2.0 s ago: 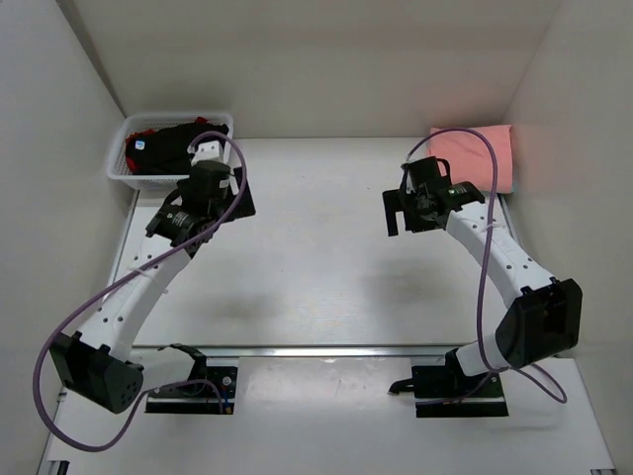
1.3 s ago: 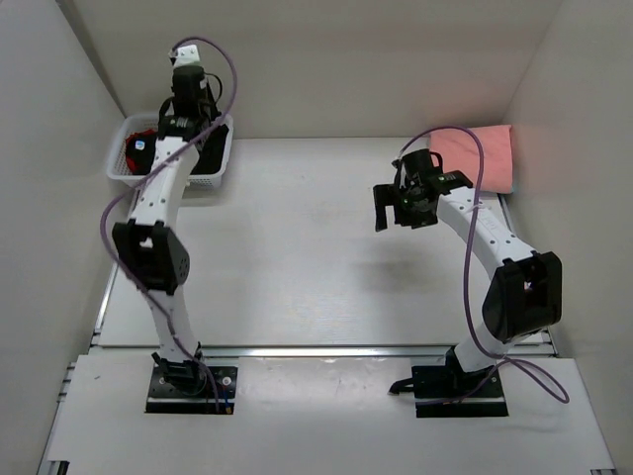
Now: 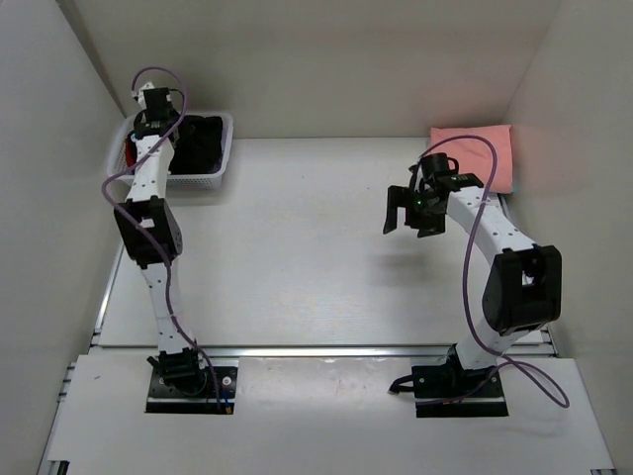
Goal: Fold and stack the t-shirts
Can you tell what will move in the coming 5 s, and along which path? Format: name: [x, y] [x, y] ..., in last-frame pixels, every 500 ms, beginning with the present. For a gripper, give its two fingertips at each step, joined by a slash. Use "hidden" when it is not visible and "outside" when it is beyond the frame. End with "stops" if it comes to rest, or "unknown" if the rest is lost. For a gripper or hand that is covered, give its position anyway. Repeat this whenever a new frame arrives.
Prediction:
black t-shirt: [180, 144] [235, 173] [321, 233] [324, 236] [324, 236] [326, 228] [329, 208] [330, 186] [339, 194] [370, 216] [370, 207]
robot's left gripper: [187, 133]/[187, 133] [226, 55]/[226, 55] [261, 221]/[271, 214] [233, 230]/[244, 222] [246, 185]/[261, 180] [249, 205]/[268, 201] [272, 202]/[272, 202] [245, 151]/[245, 151] [231, 174]/[233, 173] [251, 174]/[264, 166] [291, 192]/[306, 189]
robot's right gripper: [385, 231]/[419, 235] [397, 224]/[433, 229] [394, 229]/[430, 233] [389, 257]/[421, 259] [396, 245]/[427, 253] [383, 234]/[411, 241] [397, 217]/[399, 218] [429, 165]/[432, 165] [451, 157]/[454, 157] [403, 133]/[405, 133] [404, 152]/[407, 152]

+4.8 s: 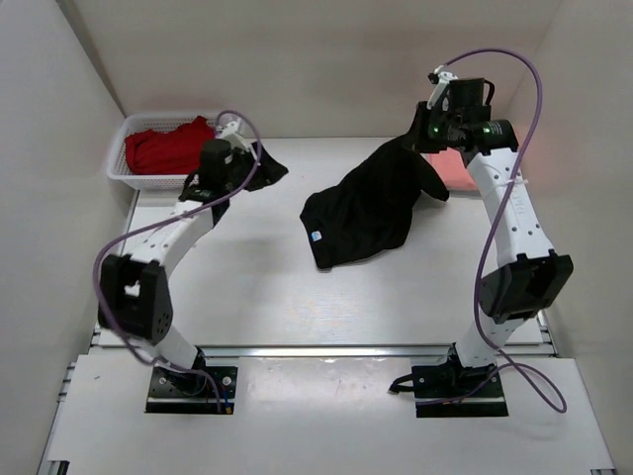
black t-shirt: [371, 204] [369, 211] [371, 215] [379, 183] [376, 163] [337, 218] [341, 216] [344, 203] stops
robot's left gripper: [273, 174]/[287, 170] [294, 207]/[309, 204] [318, 212]/[318, 212] [270, 124]/[270, 124] [163, 123]/[163, 123] [218, 145]/[218, 145] [249, 161]/[260, 159] [236, 197]/[250, 193] [243, 252]/[260, 249] [267, 273]/[284, 269] [281, 266]/[281, 266]
robot's right gripper: [403, 144]/[405, 144] [402, 169]/[404, 169] [410, 176]/[412, 176] [446, 136]/[448, 136] [513, 139]/[516, 139] [454, 163]/[456, 163] [413, 126]/[428, 130] [424, 139]/[453, 145] [435, 209]/[466, 216] [430, 233]/[457, 244] [428, 239]/[454, 251]

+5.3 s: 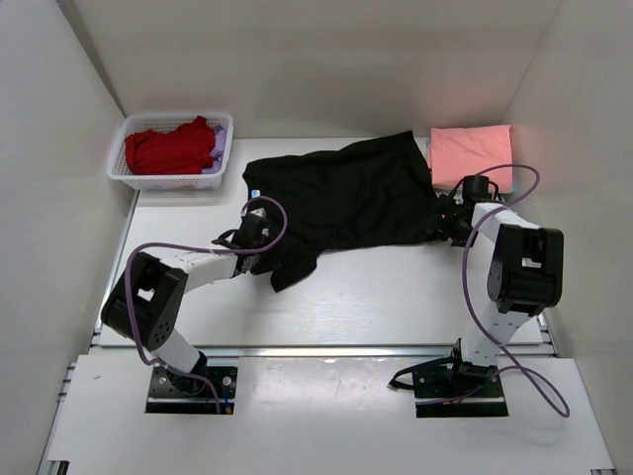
black t-shirt: [342, 203] [334, 194] [344, 136] [339, 166] [320, 123] [321, 160] [328, 231] [327, 240] [325, 235] stops
robot's left gripper: [277, 267]/[277, 267] [257, 240]/[257, 240] [211, 74]/[211, 74] [223, 76]/[223, 76] [223, 53]/[223, 53] [234, 186]/[234, 186] [245, 276]/[245, 276] [245, 277]/[245, 277] [248, 251]/[248, 251] [241, 237]/[253, 228] [247, 217]/[260, 208]
robot's right gripper: [429, 232]/[453, 243] [435, 211]/[437, 212] [497, 97]/[499, 98] [469, 94]/[471, 94] [452, 78]/[454, 78] [435, 160]/[437, 161] [426, 268]/[428, 269] [426, 280]/[428, 281] [427, 265]/[429, 266] [426, 244]/[433, 249] [424, 212]/[439, 220]

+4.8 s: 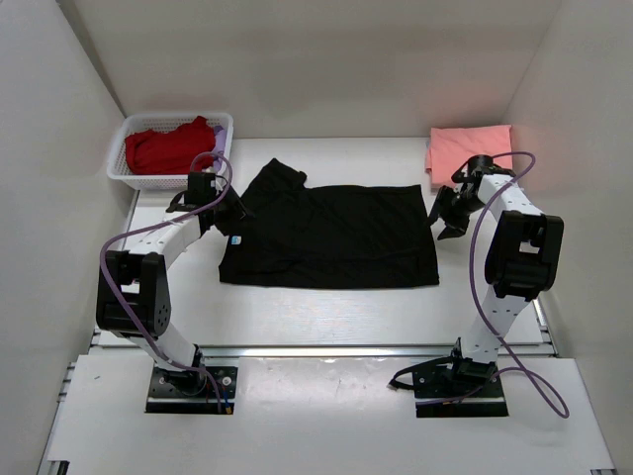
black t-shirt: [325, 233] [325, 233] [325, 233] [325, 233] [325, 233] [325, 233] [325, 233] [325, 233] [327, 234] [332, 239] [331, 246]
robot's left gripper: [245, 224]/[255, 216] [262, 184]/[266, 182] [254, 169]/[269, 165] [256, 173]/[272, 170] [266, 174]/[266, 174] [267, 175]/[267, 175] [267, 177]/[267, 177] [264, 178]/[264, 178] [261, 169]/[261, 169] [257, 203]/[257, 203] [256, 197]/[256, 197]
robot's right gripper: [424, 229]/[438, 237] [420, 192]/[435, 199] [413, 192]/[426, 198] [414, 184]/[428, 190] [413, 188]/[426, 193] [416, 182]/[429, 188] [411, 183]/[416, 184] [410, 190]/[416, 192] [413, 185]/[415, 185] [422, 183]/[423, 183] [424, 211]/[426, 212]

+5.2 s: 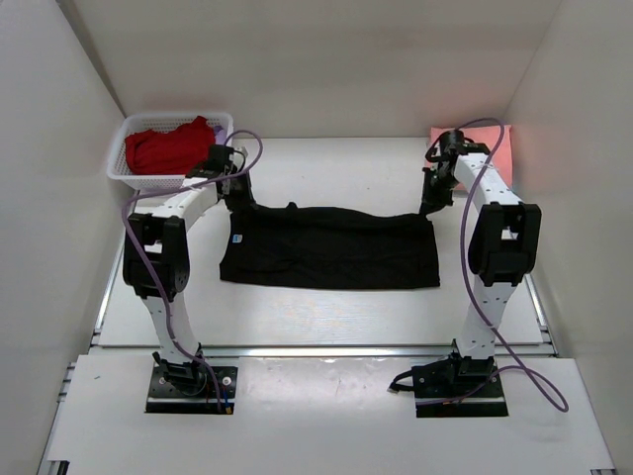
black t-shirt: [329, 248] [329, 253] [330, 255] [330, 259] [330, 260] [330, 260] [331, 259] [335, 253] [339, 245] [324, 248] [313, 247]
robot's left gripper: [257, 208]/[257, 208] [255, 224]/[255, 224] [253, 239]/[253, 239] [252, 251]/[254, 251] [254, 218]/[261, 216] [268, 233]/[274, 231] [271, 251]/[276, 249] [275, 239]/[279, 238] [288, 205]/[290, 205] [301, 190]/[306, 190] [327, 184]/[331, 184]
robot's right gripper: [422, 214]/[424, 214] [427, 232]/[429, 232] [425, 244]/[427, 245] [428, 249]/[431, 249] [421, 238]/[443, 239] [414, 237]/[432, 238] [406, 239]/[415, 240] [430, 246]/[437, 247] [426, 261]/[431, 262] [370, 297]/[375, 297] [340, 305]/[345, 305]

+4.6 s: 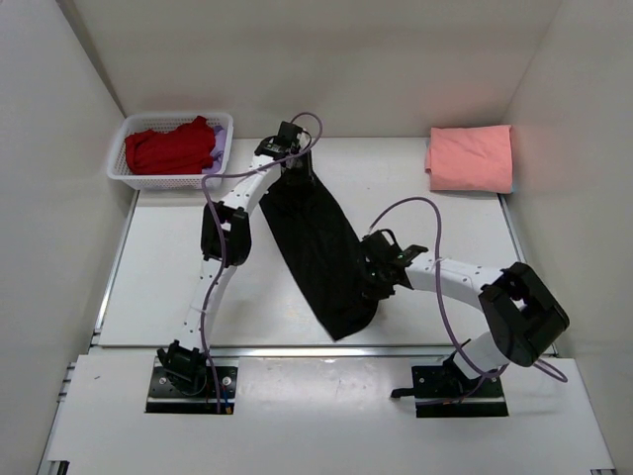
black t-shirt: [319, 248] [312, 247] [308, 245] [312, 245] [316, 245] [318, 246] [318, 247] [318, 247] [316, 250] [315, 244] [315, 231]
robot's left gripper: [310, 187]/[315, 187] [323, 182]/[329, 181] [288, 178]/[294, 177] [307, 195]/[312, 195] [325, 190]/[330, 190] [293, 180]/[299, 179] [286, 316]/[296, 317] [282, 326]/[297, 326] [287, 332]/[287, 332] [282, 328]/[282, 328] [283, 268]/[283, 268]
robot's right gripper: [362, 299]/[367, 299] [340, 306]/[345, 305] [340, 308]/[346, 307] [348, 316]/[354, 315] [332, 322]/[339, 321] [350, 276]/[369, 272] [360, 305]/[377, 302] [357, 322]/[374, 321] [357, 333]/[360, 333] [354, 333]/[356, 333] [351, 266]/[353, 267]

